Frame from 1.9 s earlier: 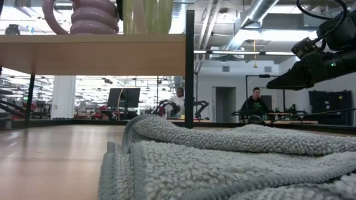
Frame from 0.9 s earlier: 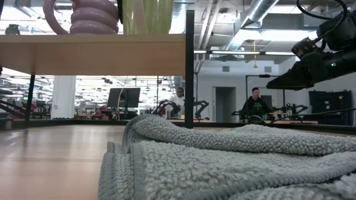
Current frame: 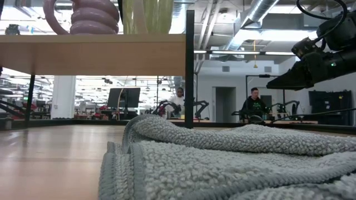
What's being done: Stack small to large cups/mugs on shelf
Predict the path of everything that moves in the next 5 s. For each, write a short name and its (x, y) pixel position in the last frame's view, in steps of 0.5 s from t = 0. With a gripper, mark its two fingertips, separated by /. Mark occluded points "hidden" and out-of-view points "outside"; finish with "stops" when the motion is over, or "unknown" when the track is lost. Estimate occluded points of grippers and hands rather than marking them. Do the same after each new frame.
robot's left gripper: (111, 17)/(124, 15) (112, 20)/(125, 18) (110, 18)/(124, 16) (112, 19)/(125, 18) (110, 17)/(123, 15) (108, 18)/(125, 16) (105, 18)/(127, 15) (100, 13)/(124, 10) (96, 8)/(122, 6) (98, 11)/(123, 9) (98, 11)/(124, 11)

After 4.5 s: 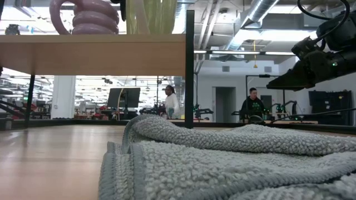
robot's left gripper: (98, 11)/(123, 9) (98, 11)/(124, 11) (98, 11)/(124, 11) (107, 13)/(131, 10) (108, 11)/(132, 8) (107, 6)/(130, 2) outside outside outside outside outside
robot's right gripper: (269, 83)/(267, 87) (269, 83)/(267, 87) (269, 83)/(267, 87) (269, 83)/(267, 87) (269, 83)/(267, 87) (269, 83)/(267, 87) (269, 83)/(267, 86) (268, 80)/(266, 84) (265, 67)/(263, 74) (265, 48)/(262, 57) (265, 46)/(263, 55)

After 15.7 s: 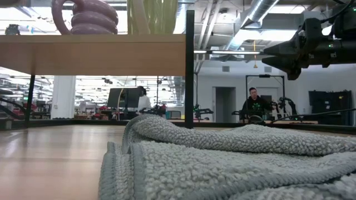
blue-gray faceted mug: hidden (11, 2) (15, 8) (20, 11) (25, 13) (28, 14) stops
robot's left gripper: outside outside outside outside outside outside (24, 9)/(24, 9) (24, 9)/(24, 9) (20, 8)/(22, 7) stops

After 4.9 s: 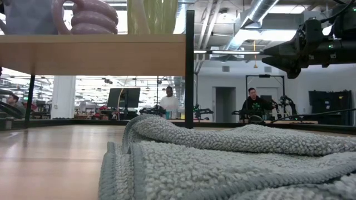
robot's left gripper: (20, 8)/(22, 7) (19, 8)/(22, 6) (19, 11)/(27, 7) (19, 10)/(29, 6) (21, 12)/(32, 8) (17, 9)/(28, 5) (14, 6)/(26, 2) (11, 4)/(23, 1) (16, 7)/(28, 3) (17, 8)/(29, 4) (21, 9)/(32, 6)

